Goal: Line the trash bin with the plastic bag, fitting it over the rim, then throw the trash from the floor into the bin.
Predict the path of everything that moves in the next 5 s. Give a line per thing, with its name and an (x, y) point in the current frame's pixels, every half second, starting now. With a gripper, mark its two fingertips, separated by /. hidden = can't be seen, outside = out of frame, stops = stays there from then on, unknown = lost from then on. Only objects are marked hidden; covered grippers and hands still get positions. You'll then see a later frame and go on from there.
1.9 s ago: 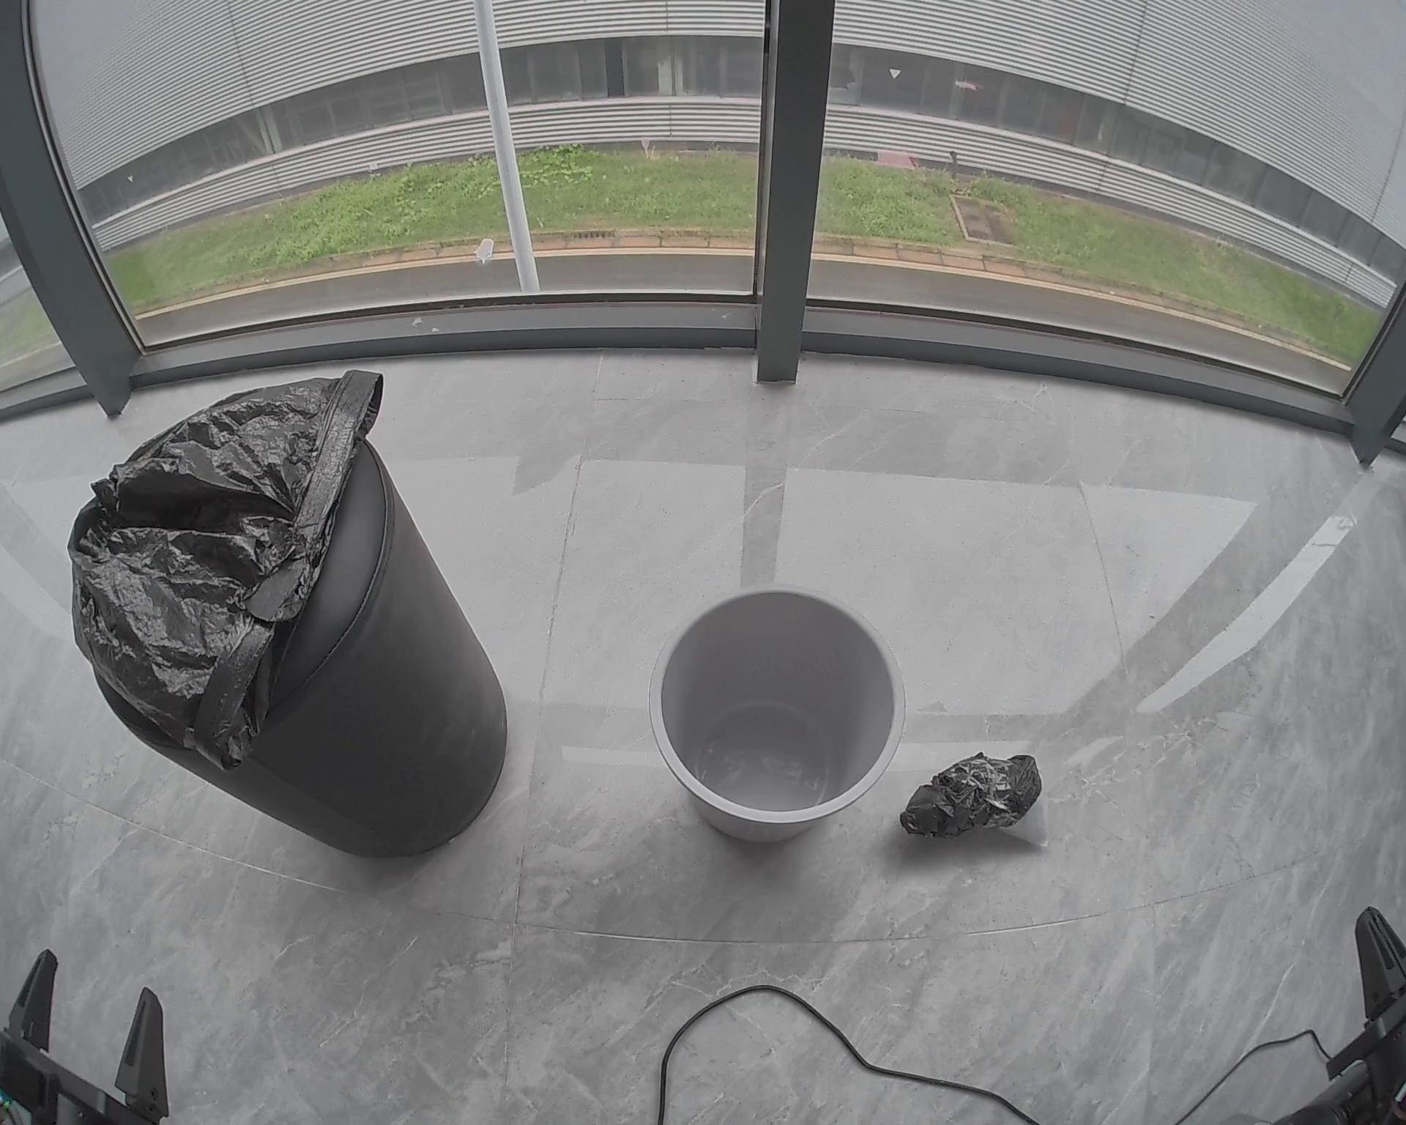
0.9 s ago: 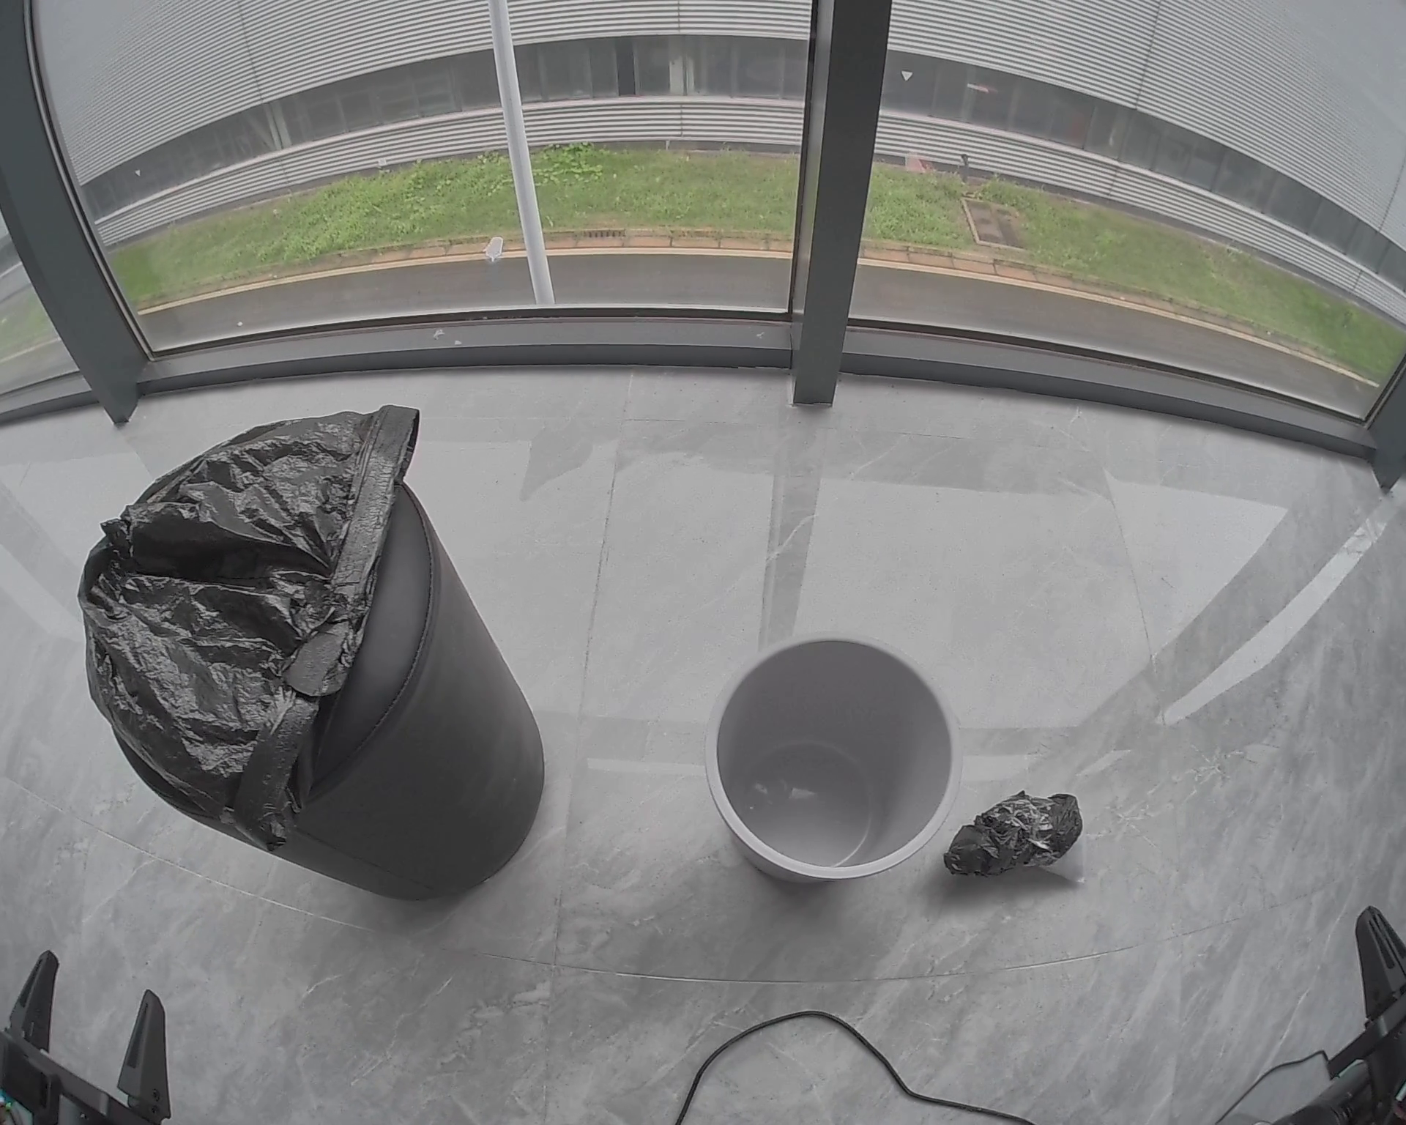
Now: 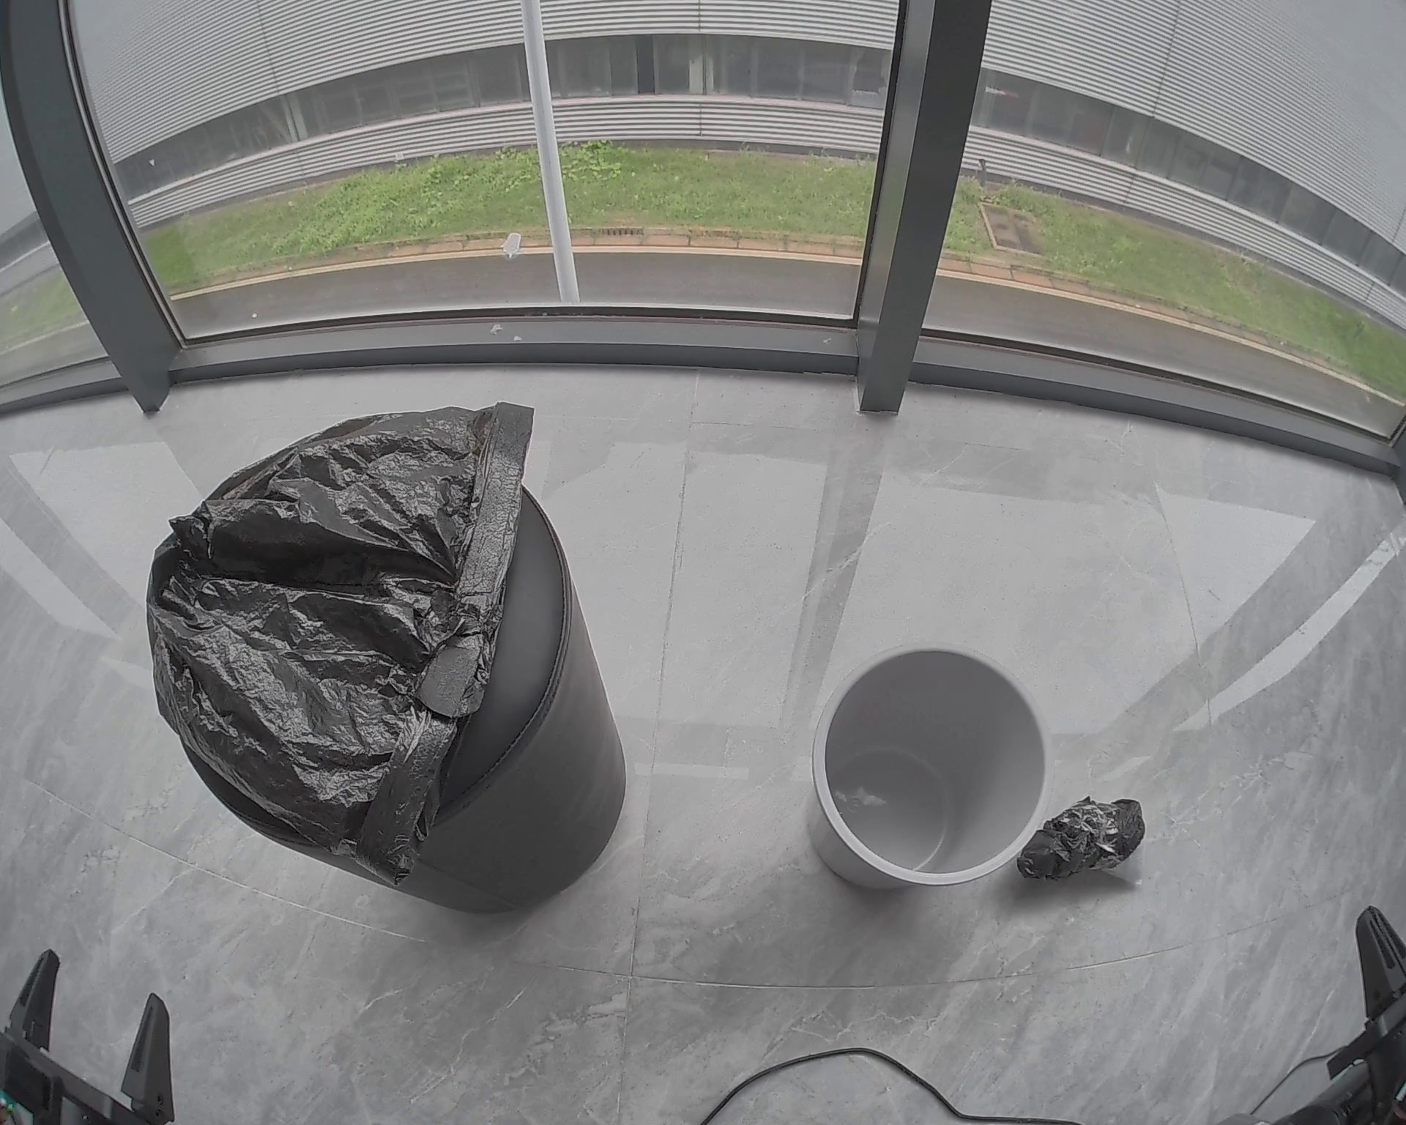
black plastic bin bag: (336, 624) (337, 645) (338, 666) (338, 670) (338, 670) (338, 670) (338, 670) (339, 668) (341, 656) (347, 626) (365, 542)
crumpled black plastic wad: (1081, 839) (1088, 851) (1093, 863) stops
robot's left gripper: (57, 955)/(156, 999) (59, 957)/(159, 1002) (58, 956)/(157, 1001) outside/(79, 932) (146, 717)/(228, 852) (344, 811)/(448, 927) (394, 787)/(499, 905) (391, 782)/(495, 905) (415, 813)/(419, 818) (371, 694)/(376, 698) (345, 456)/(351, 459)
robot's right gripper: (1373, 911)/(1376, 909) (1374, 910)/(1376, 908) (1374, 910)/(1376, 908) (1374, 910)/(1376, 908) (1373, 910)/(1376, 908) (1373, 910)/(1376, 908) (1373, 910)/(1376, 908) (1373, 911)/(1376, 909) (1373, 910)/(1376, 909) (1372, 912)/(1375, 910) (1390, 841)/outside

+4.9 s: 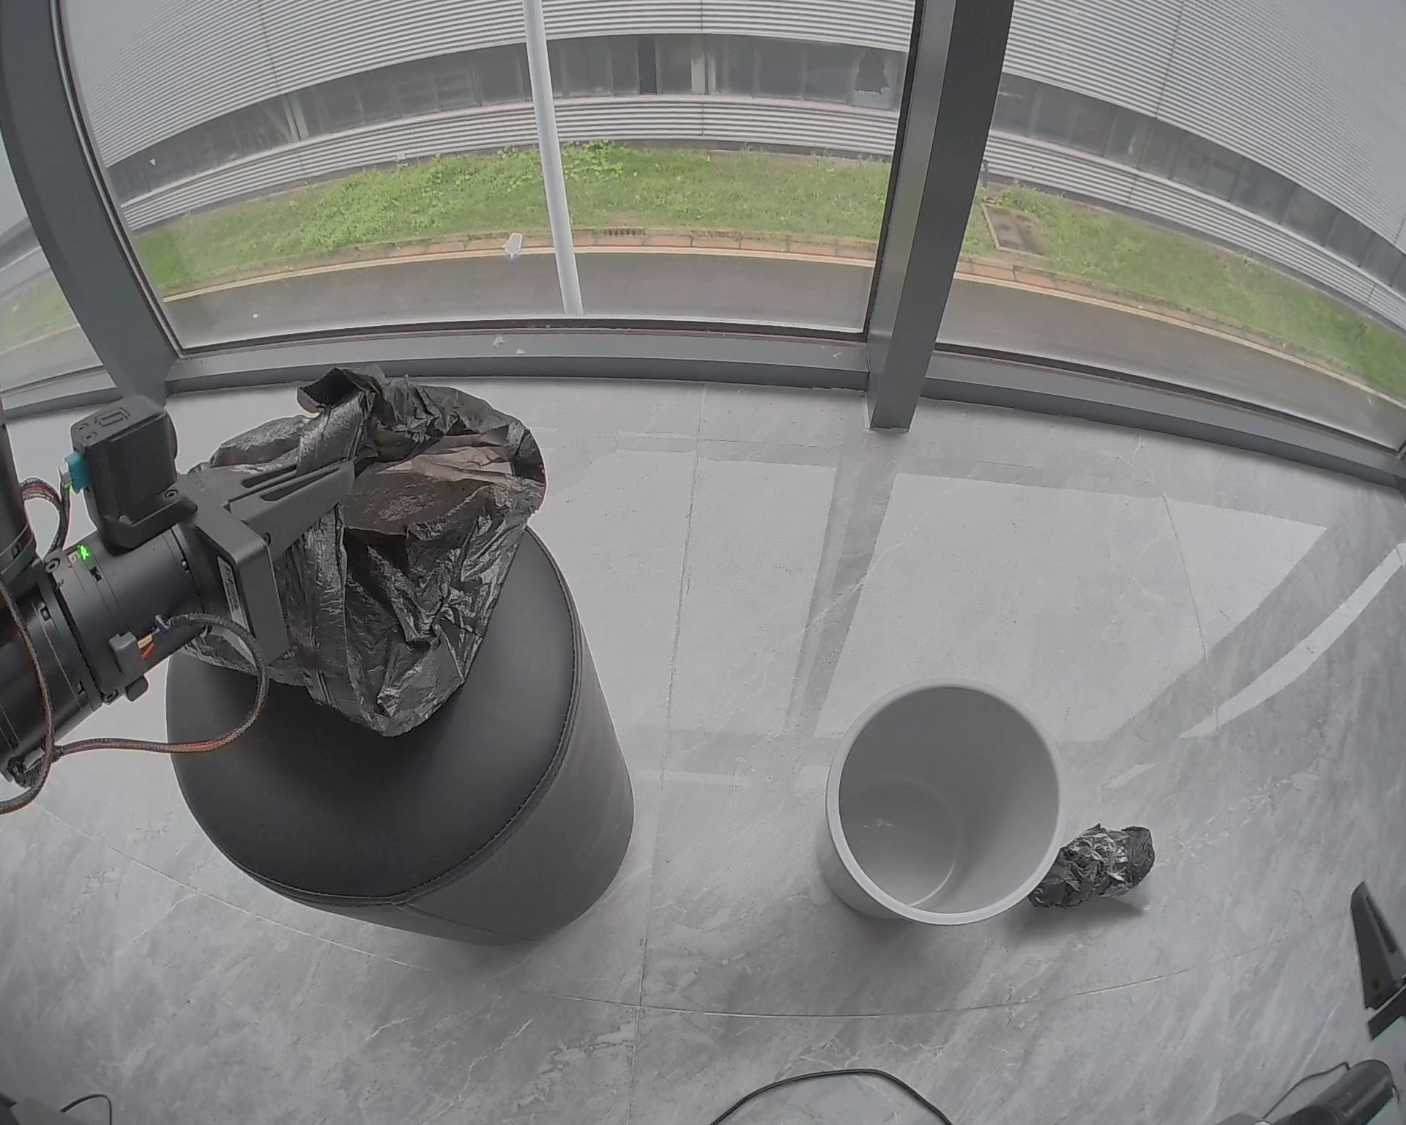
black plastic bin bag: (365, 545) (365, 532) (360, 455) (367, 425) (367, 451) (359, 484) (365, 499) (362, 512) (453, 488) (736, 464) (795, 567)
robot's left gripper: (342, 462)/(348, 465) (365, 436)/(371, 439) (381, 276)/(387, 278) (374, 230)/(380, 232) (348, 205)/(353, 207) (353, 249)/(359, 251) (360, 284)/(365, 288) (339, 323)/(344, 327) (368, 385)/(373, 388) (585, 303)/(590, 302) (666, 401)/(672, 401)
robot's right gripper: (1370, 885)/outside (1345, 597)/(1405, 546) (956, 426)/(1055, 376) (644, 489)/(750, 418) (579, 449)/(686, 384) (518, 494)/(623, 421) (496, 526)/(596, 448) (529, 502)/(552, 483) (648, 440)/(653, 437) (884, 419)/(887, 417) (931, 517)/(934, 515)

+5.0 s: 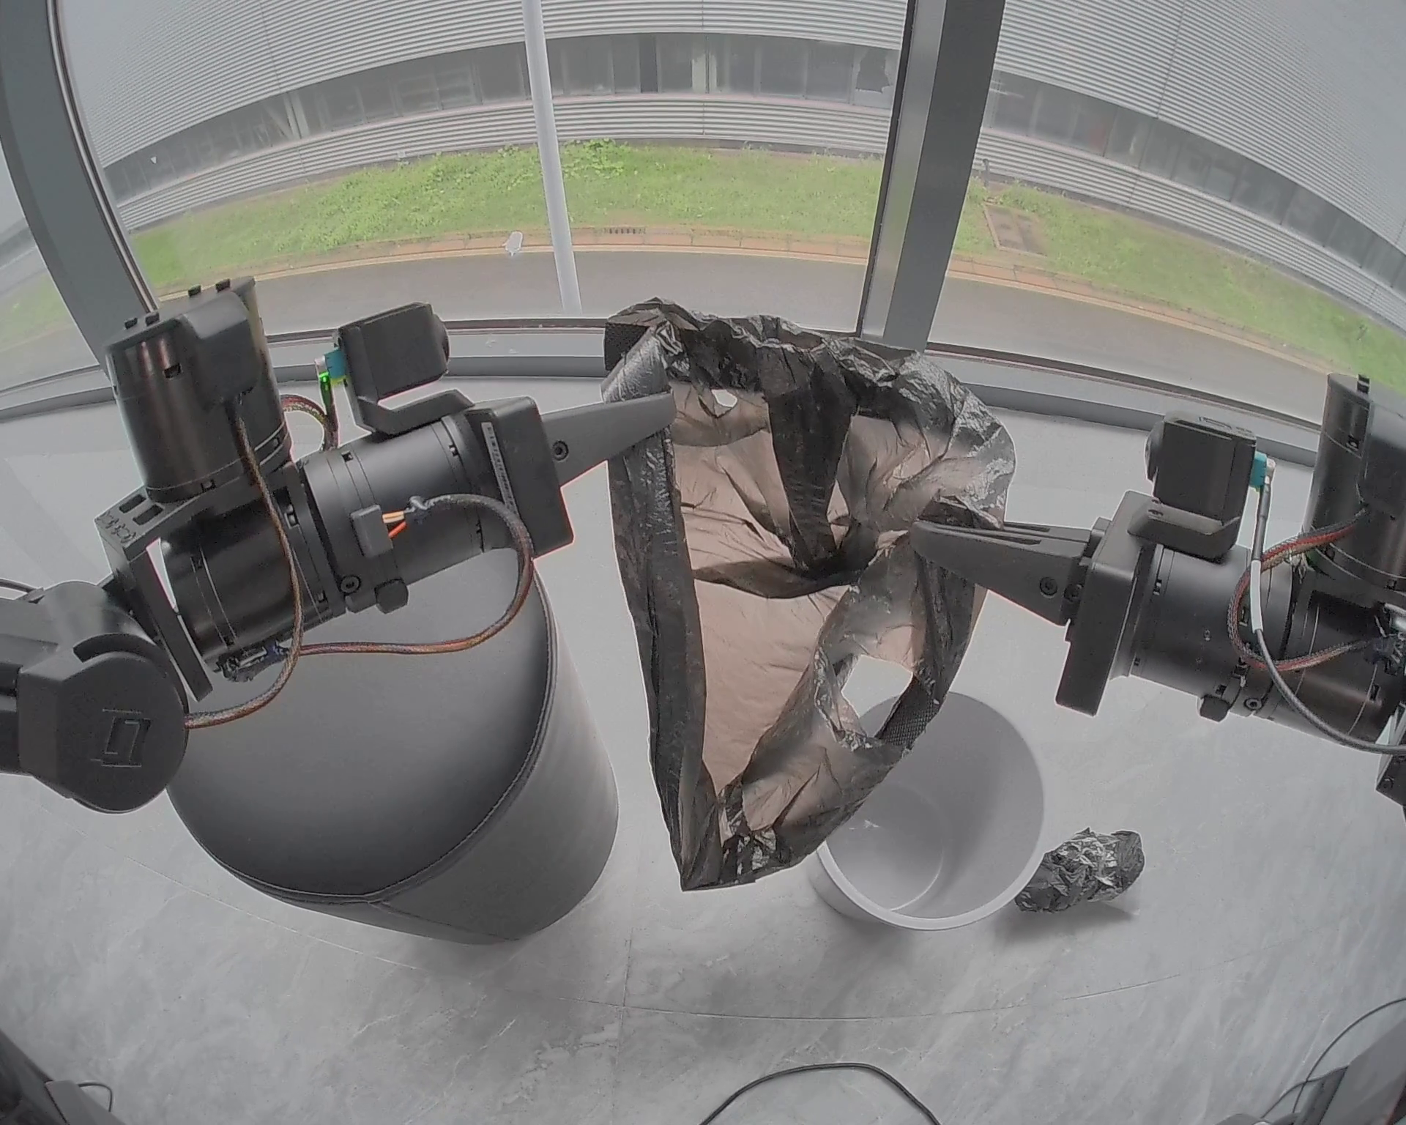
black plastic bin bag: (795, 567) (817, 639) (793, 791) (782, 835) (751, 857) (808, 824) (779, 840) (787, 851) (792, 842) stops
crumpled black plastic wad: (1081, 870) (1015, 883) (986, 899) stops
robot's left gripper: (666, 401)/(672, 401) (673, 491)/(678, 491) (644, 677)/(649, 679) (651, 737)/(655, 739) (630, 826)/(633, 827) (680, 770)/(684, 771) (669, 788)/(673, 789) (643, 817)/(647, 818) (663, 777)/(667, 778) (669, 764)/(673, 765) (674, 750)/(678, 751)
robot's right gripper: (931, 517)/(934, 515) (959, 614)/(963, 611) (927, 737)/(931, 733) (887, 827)/(891, 823) (858, 804)/(862, 801) (944, 758)/(948, 756) (871, 781)/(874, 778) (929, 776)/(933, 774) (918, 788)/(945, 772) (900, 765)/(972, 729) (904, 692)/(980, 672)

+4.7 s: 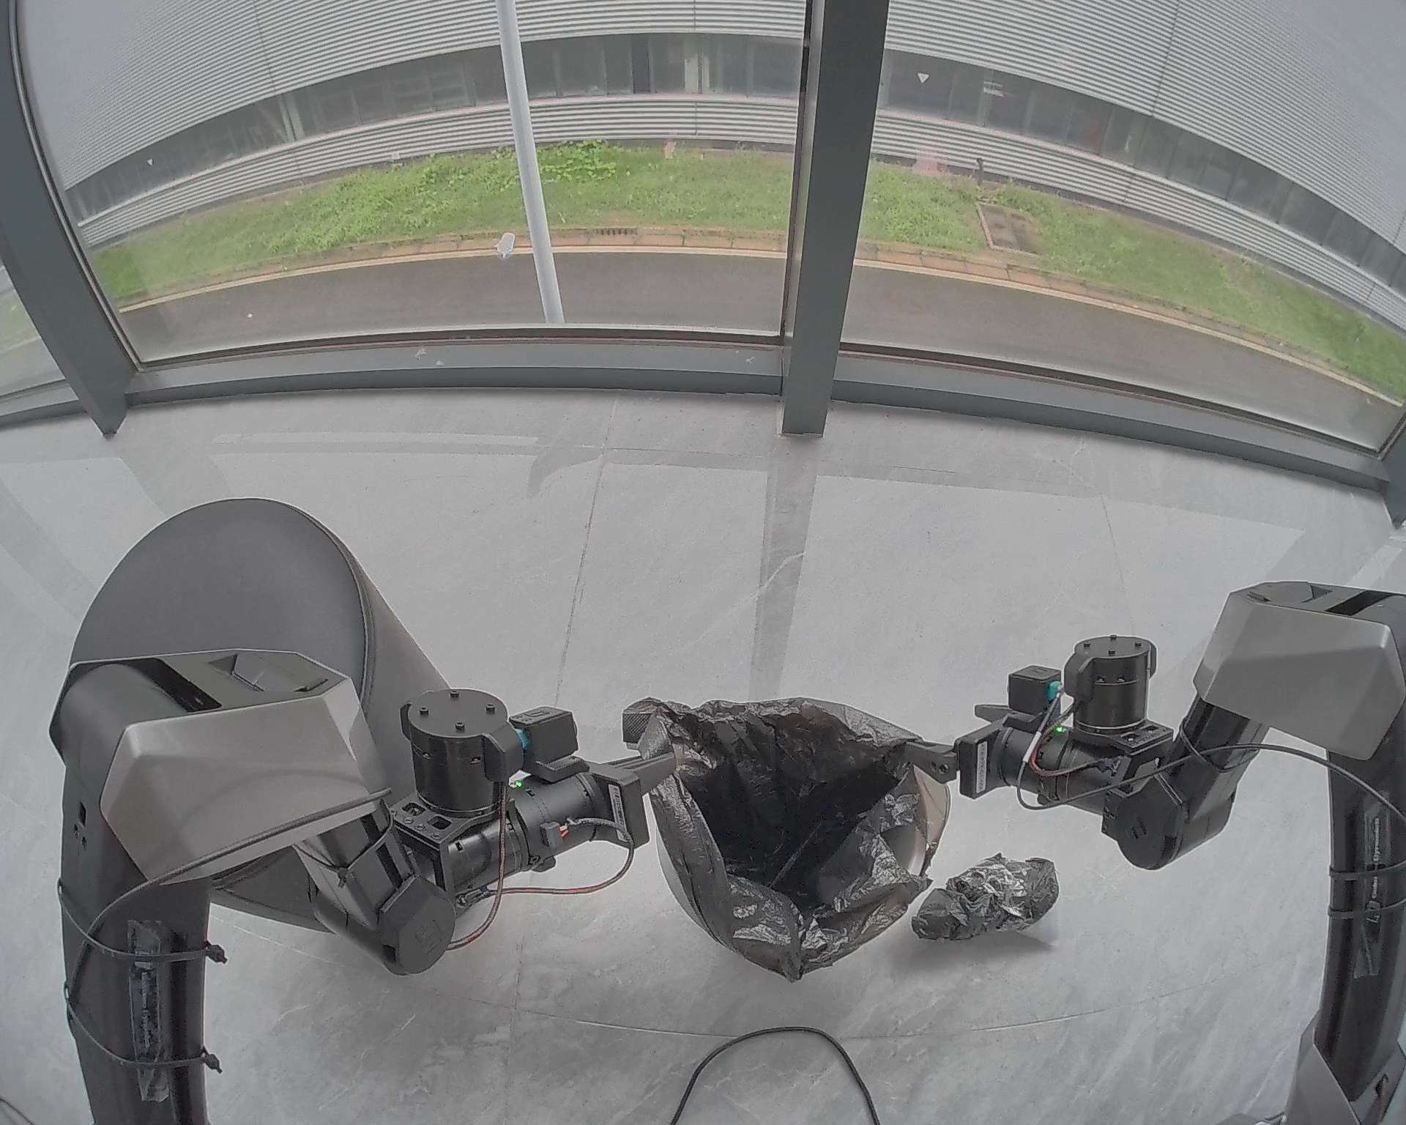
robot's left gripper: (671, 755)/(675, 756) (667, 779)/(670, 779) (627, 829)/(631, 830) (602, 818)/(668, 835) (573, 825)/(659, 843) (574, 814)/(660, 830) (572, 813)/(657, 829) (551, 783)/(635, 790) (583, 772)/(670, 784) (583, 761)/(670, 772) (586, 759)/(674, 770)
robot's right gripper: (904, 735)/(978, 706) (906, 718)/(982, 697) (911, 711)/(988, 688) (913, 715)/(990, 691) (912, 696)/(989, 666) (952, 690)/(1028, 662) (921, 719)/(995, 683) (920, 717)/(994, 678) (866, 773)/(937, 716) (841, 700)/(914, 648) (842, 629)/(918, 587)

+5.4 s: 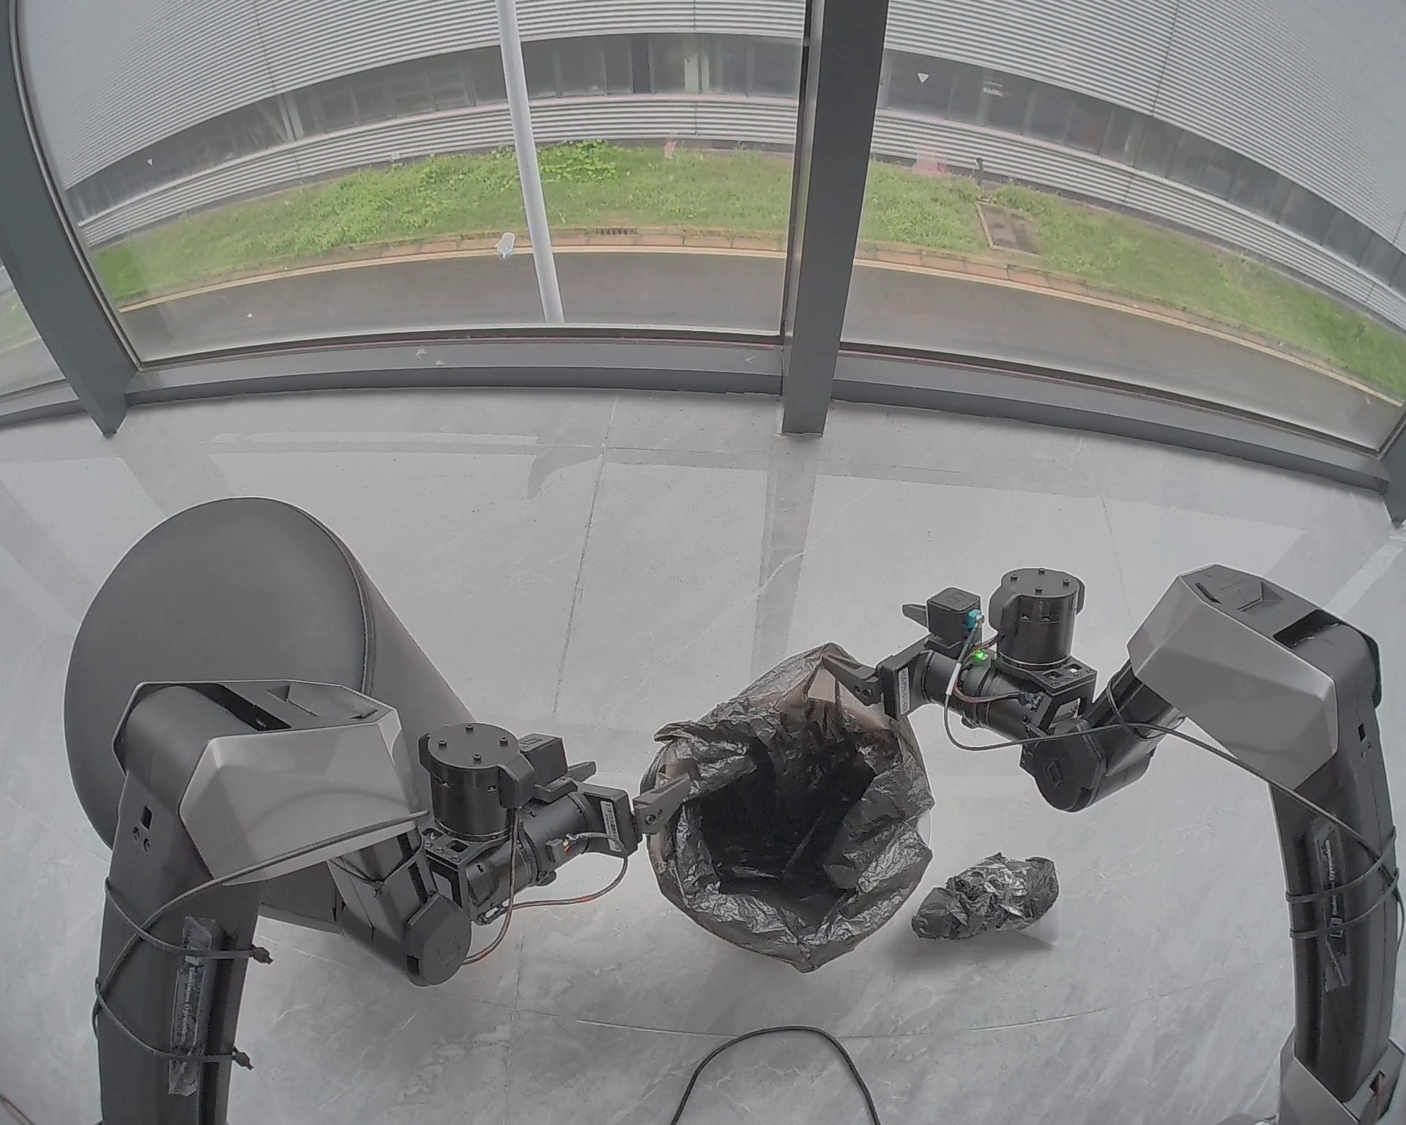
black plastic bin bag: (793, 813) (795, 815) (788, 821) (788, 817) (786, 785) (780, 733) stops
crumpled black plastic wad: (986, 899) (986, 899) (986, 899) (985, 890) (982, 864) (978, 823) stops
robot's left gripper: (598, 764)/(686, 777) (618, 756)/(704, 765) (592, 703)/(673, 696) (609, 719)/(693, 710) (634, 741)/(722, 722) (634, 733)/(723, 714) (630, 717)/(719, 696) (613, 688)/(704, 663) (612, 693)/(702, 669) stops
robot's right gripper: (829, 649)/(905, 606) (828, 697)/(903, 646) (846, 700)/(921, 648) (865, 738)/(939, 684) (862, 770)/(937, 710) (895, 765)/(971, 715) (879, 752)/(955, 707) (856, 692)/(937, 658) (836, 679)/(919, 633) (889, 671)/(970, 620) (917, 668)/(999, 617)

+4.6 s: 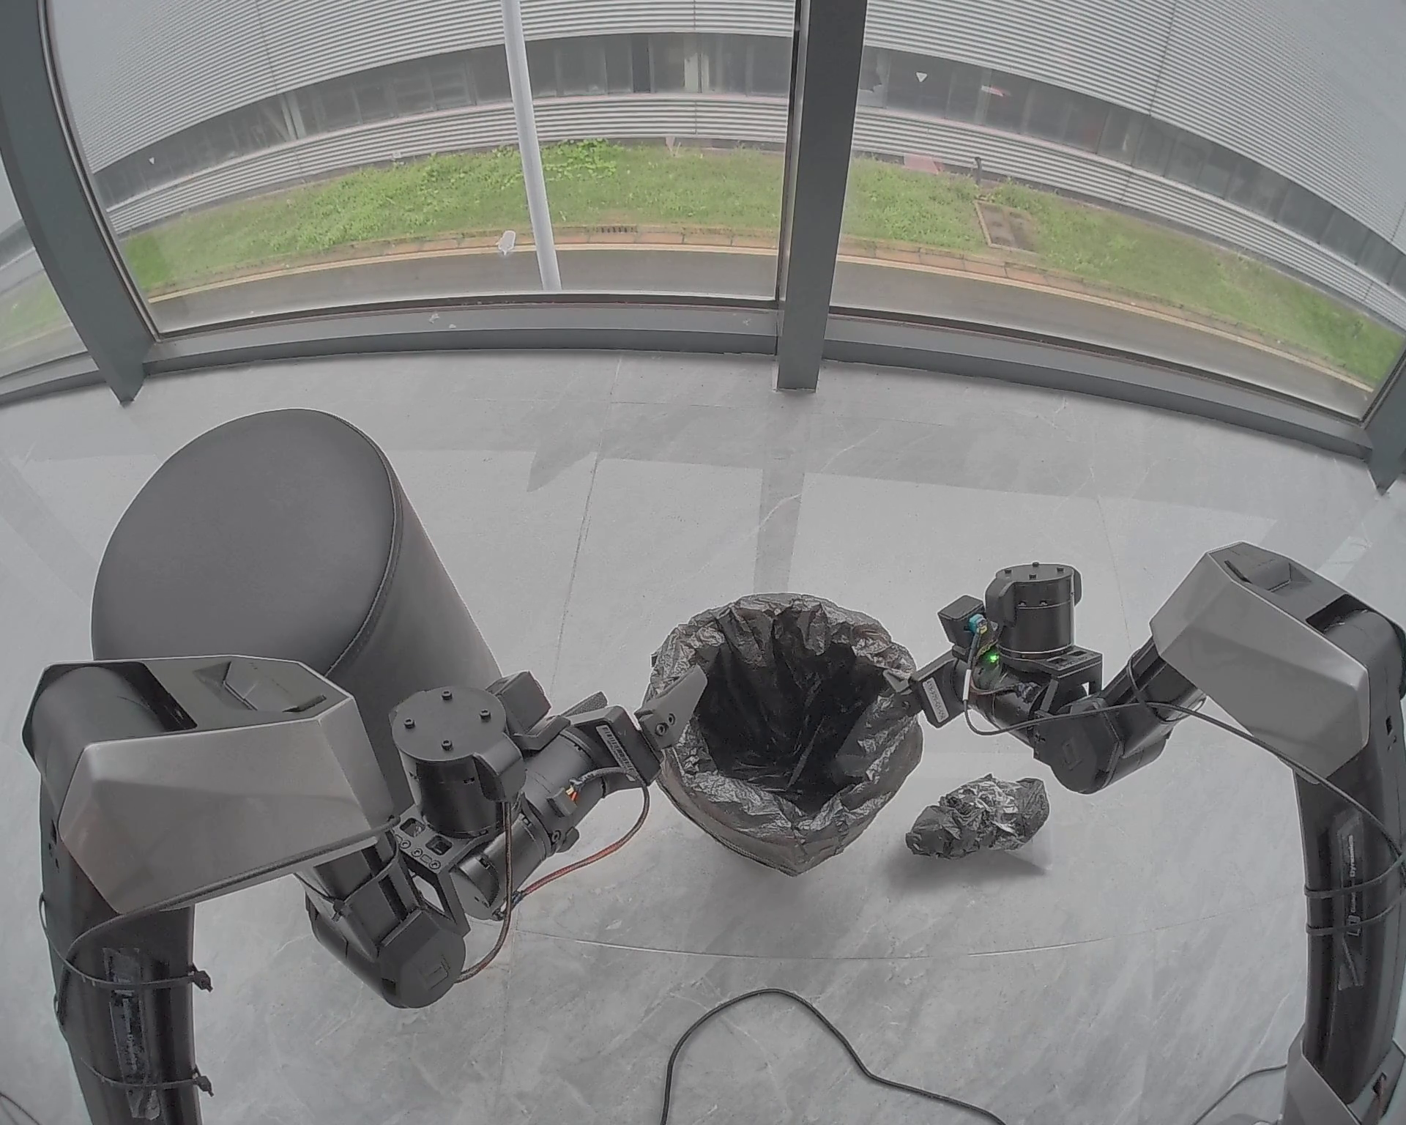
black plastic bin bag: (784, 729) (785, 731) (787, 732) (782, 705) (778, 679) stops
crumpled black plastic wad: (978, 817) (978, 817) (978, 817) (974, 794) (971, 771) (967, 801) (966, 820) (979, 810) (989, 802) stops
robot's left gripper: (608, 696)/(699, 672) (603, 691)/(697, 671) (595, 681)/(689, 659) (591, 677)/(682, 645) (598, 693)/(689, 663) (598, 713)/(688, 685) (614, 730)/(705, 704) (622, 736)/(714, 712) (625, 732)/(718, 710) stops
robot's right gripper: (892, 665)/(973, 614) (928, 669)/(1010, 618) (1000, 709)/(1059, 640) (1015, 731)/(1061, 662) (998, 713)/(1035, 646) (983, 875)/(994, 809) (979, 907)/(996, 848) (975, 903)/(1000, 851) (1025, 764)/(1026, 763) (1030, 760)/(1033, 756) (1006, 790)/(1040, 739)

